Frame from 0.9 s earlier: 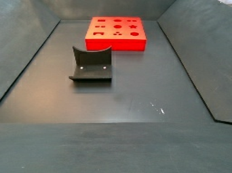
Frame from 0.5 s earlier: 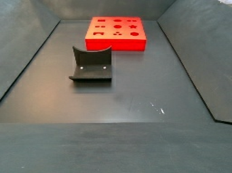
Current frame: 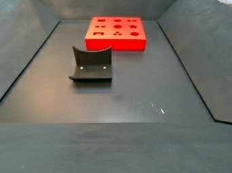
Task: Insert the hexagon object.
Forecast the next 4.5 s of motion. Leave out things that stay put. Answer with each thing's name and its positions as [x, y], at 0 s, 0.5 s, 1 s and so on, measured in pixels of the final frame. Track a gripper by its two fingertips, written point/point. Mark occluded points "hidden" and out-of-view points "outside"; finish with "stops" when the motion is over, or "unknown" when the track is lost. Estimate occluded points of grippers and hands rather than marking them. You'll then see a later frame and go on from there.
brown hexagonal peg: hidden [122, 1] [129, 3] [133, 8] [135, 13] [136, 15] [136, 19] [136, 22] [138, 26] [138, 28]
robot gripper: outside outside outside outside [130, 9]/[141, 9] [130, 12]/[141, 12] [131, 16]/[142, 16] [131, 20]/[142, 20] [134, 25]/[144, 25] [133, 27]/[144, 27]

